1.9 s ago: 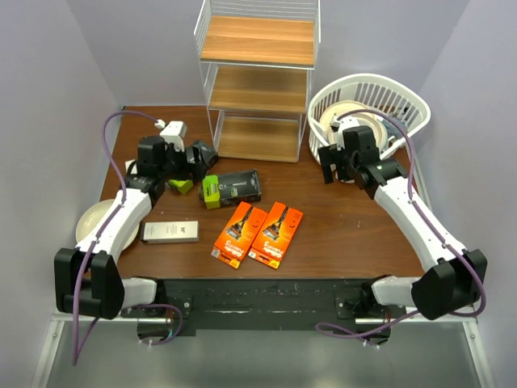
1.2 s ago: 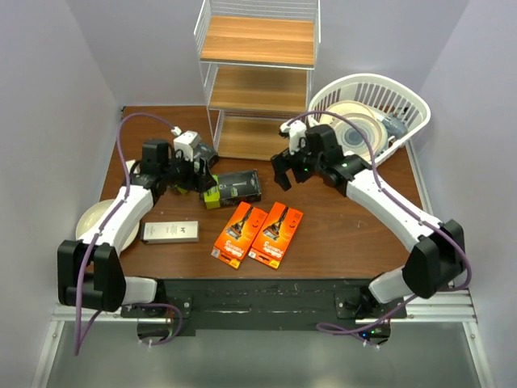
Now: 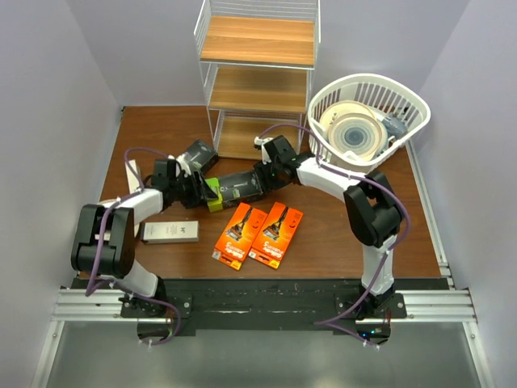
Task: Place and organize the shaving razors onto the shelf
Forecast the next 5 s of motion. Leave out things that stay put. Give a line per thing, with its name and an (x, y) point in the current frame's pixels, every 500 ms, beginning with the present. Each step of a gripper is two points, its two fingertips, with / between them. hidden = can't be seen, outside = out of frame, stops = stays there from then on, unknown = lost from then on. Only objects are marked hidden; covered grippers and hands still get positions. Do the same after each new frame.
black and green razor box: (235, 190) (235, 190) (234, 191) (235, 190) (236, 189) (241, 185) (251, 176) (259, 173) (266, 166) (273, 157) (278, 151)
robot's left gripper: (208, 202)/(218, 198) (214, 212)/(227, 209) (205, 217)/(212, 213) (213, 217)/(220, 211) (214, 215)/(221, 209) (230, 211)/(230, 211) (248, 192)/(248, 192) (257, 191)/(257, 191) (265, 188)/(265, 188) (272, 179)/(272, 179) (276, 176)/(276, 176)
robot's right gripper: (263, 190)/(274, 185) (263, 174)/(277, 167) (252, 180)/(268, 175) (239, 196)/(253, 200) (249, 184)/(260, 189) (255, 183)/(269, 192) (254, 178)/(269, 194) (257, 179)/(268, 191) (265, 174)/(274, 182) (271, 164)/(285, 174) (285, 163)/(304, 169)

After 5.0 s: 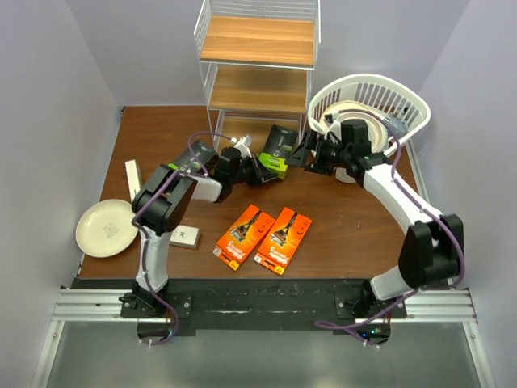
black and green razor box: (278, 150) (282, 142) (284, 138) stops
black and green razor box: (191, 167) (191, 167) (191, 167) (191, 167) (191, 167) (192, 167) (201, 176) (208, 182) (223, 181) (227, 180) (228, 179)
robot's left gripper: (276, 176)/(276, 176) (283, 166)/(283, 166) (288, 162)/(288, 162) (285, 164)/(292, 159) (227, 155)/(240, 149) (171, 159)/(187, 153) (180, 171)/(188, 168) (192, 186)/(200, 184) (209, 185)/(217, 184) (195, 181)/(213, 175) (206, 212)/(215, 206)
robot's right gripper: (285, 163)/(304, 169) (292, 186)/(312, 187) (291, 188)/(310, 187) (291, 188)/(310, 188) (282, 188)/(300, 184) (240, 186)/(258, 182) (221, 181)/(239, 179) (220, 184)/(238, 183) (225, 194)/(238, 192) (226, 194)/(241, 192) (231, 193)/(248, 191)

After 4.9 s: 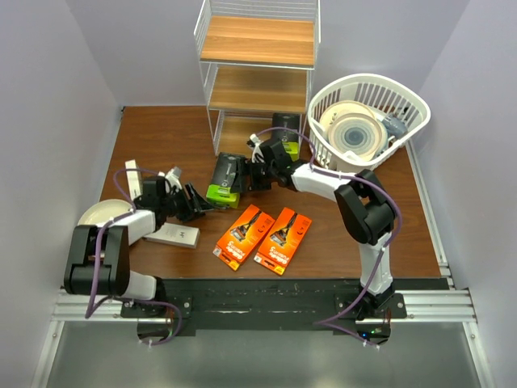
black and green razor box: (227, 179) (230, 177) (233, 175) (234, 173) (235, 171) (235, 169) (234, 158) (232, 145) (232, 138) (233, 134) (233, 133)
robot's left gripper: (204, 213)/(213, 207) (217, 209)/(223, 205) (225, 205)/(225, 205) (233, 198)/(233, 198) (238, 197)/(238, 197) (235, 195)/(235, 195) (229, 180)/(229, 180) (227, 169)/(227, 169) (231, 162)/(231, 162) (235, 153)/(235, 153) (232, 156)/(232, 156)
robot's right gripper: (231, 191)/(247, 189) (232, 195)/(249, 194) (237, 192)/(255, 197) (236, 185)/(253, 195) (235, 179)/(249, 195) (232, 180)/(241, 190) (225, 167)/(234, 174) (225, 175)/(242, 183) (242, 171)/(260, 175) (253, 170)/(272, 173) (257, 166)/(276, 169)

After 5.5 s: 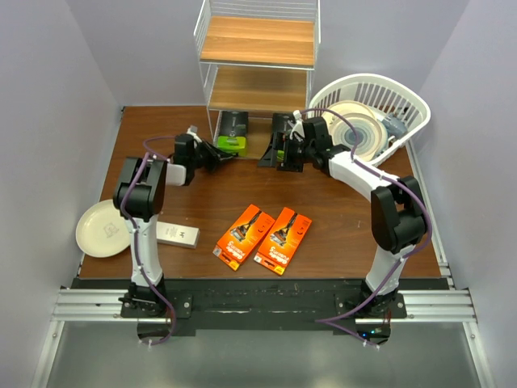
orange razor pack: (244, 236) (244, 236) (244, 236) (244, 236) (242, 232) (239, 221) (242, 215) (247, 214) (251, 210) (254, 205) (254, 200)
robot's left gripper: (232, 156)/(232, 156) (222, 162)/(227, 153) (196, 186)/(205, 178) (216, 217)/(226, 215) (212, 223)/(225, 221) (210, 228)/(223, 224) (216, 227)/(225, 224) (223, 231)/(232, 227) (231, 225)/(235, 222) (235, 220)/(237, 219) (230, 209)/(230, 209)
robot's right gripper: (258, 165)/(277, 168) (260, 168)/(279, 170) (263, 187)/(281, 175) (258, 236)/(270, 218) (249, 220)/(262, 208) (239, 195)/(250, 185) (249, 191)/(266, 180) (252, 218)/(268, 218) (248, 217)/(264, 222) (251, 217)/(267, 220) (272, 184)/(287, 184)

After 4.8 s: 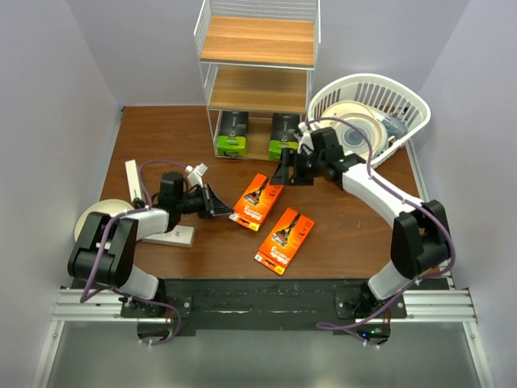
orange razor pack: (257, 201) (252, 198) (253, 197) (255, 190) (258, 160) (271, 130) (276, 120) (275, 115) stops
robot's left gripper: (233, 211)/(233, 211) (230, 206)/(230, 206) (233, 203)/(233, 203) (239, 204)/(239, 204) (240, 183)/(240, 183) (248, 131)/(248, 131) (244, 136)/(248, 137) (245, 146)/(251, 145) (262, 148)/(265, 146) (267, 141)/(267, 141) (265, 148)/(265, 148)
robot's right gripper: (270, 184)/(286, 185) (259, 195)/(277, 197) (251, 201)/(269, 212) (258, 199)/(266, 203) (263, 178)/(268, 178) (267, 151)/(272, 152) (275, 137)/(279, 137) (275, 136)/(279, 137) (274, 136)/(278, 137) (275, 131)/(286, 134) (272, 132)/(286, 135)

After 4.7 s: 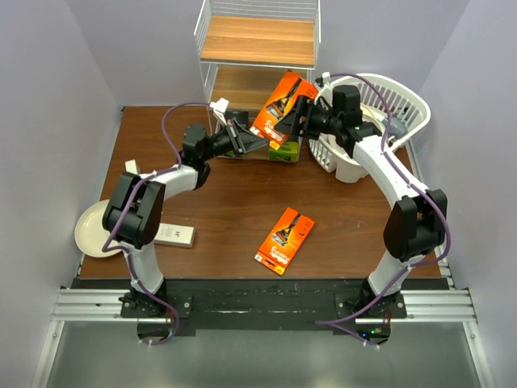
orange razor pack: (284, 109) (275, 118) (276, 110) (276, 104) (271, 108) (271, 107) (279, 101) (286, 95) (289, 91) stops
robot's left gripper: (269, 141)/(269, 141) (263, 149)/(263, 149) (261, 153)/(261, 153) (268, 135)/(268, 135) (264, 144)/(264, 144) (261, 134)/(261, 134) (274, 123)/(274, 123) (285, 116)/(285, 116) (291, 116)/(291, 116) (295, 114)/(295, 114) (286, 137)/(293, 127)
robot's right gripper: (274, 128)/(289, 132) (269, 133)/(283, 136) (262, 127)/(278, 129) (260, 118)/(281, 120) (253, 127)/(275, 127) (272, 135)/(296, 132) (305, 129)/(332, 125) (320, 131)/(347, 128) (324, 134)/(352, 132) stops

